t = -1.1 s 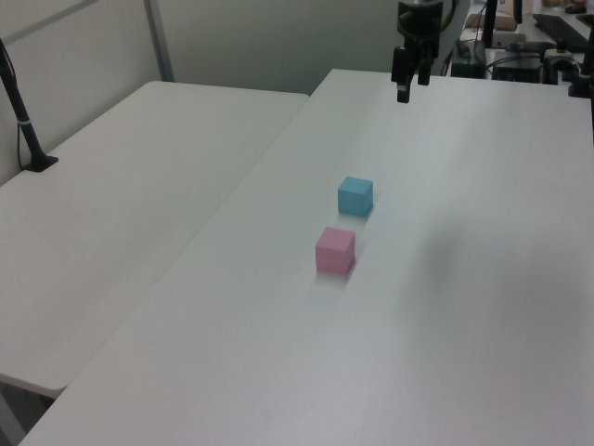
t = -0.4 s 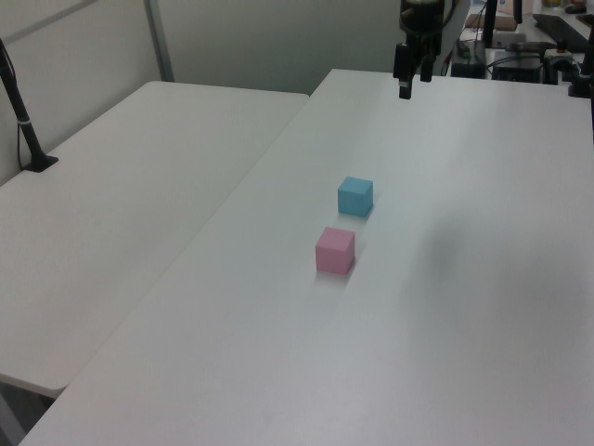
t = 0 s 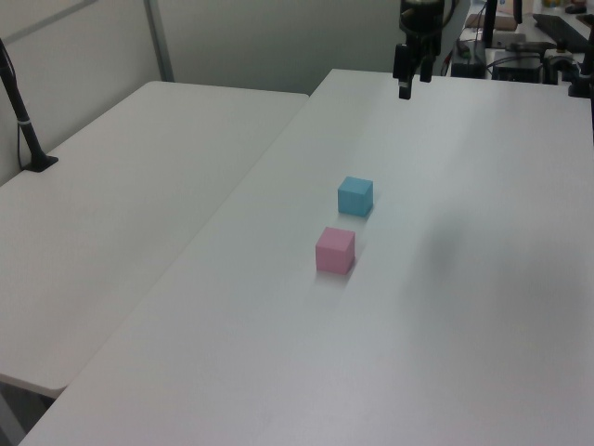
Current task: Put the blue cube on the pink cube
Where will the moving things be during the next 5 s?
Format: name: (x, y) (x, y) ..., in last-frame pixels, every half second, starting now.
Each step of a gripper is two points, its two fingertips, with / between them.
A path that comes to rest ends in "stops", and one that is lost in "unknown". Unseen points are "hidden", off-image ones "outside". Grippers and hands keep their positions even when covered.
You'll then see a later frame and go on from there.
blue cube: (355, 196) (355, 196) (355, 196) (355, 196) (357, 197) (356, 196) (356, 196) (352, 191) (341, 195) (333, 218) (332, 226)
gripper: (425, 83)/(406, 99) (404, 97)/(384, 113) (369, 157)/(351, 175) (369, 170)/(355, 192) (366, 190)/(355, 207) (370, 168)/(356, 190) (369, 179)/(354, 201) (361, 184)/(351, 197) (347, 192)/(337, 207) (343, 213)/(331, 229) (346, 206)/(327, 232)

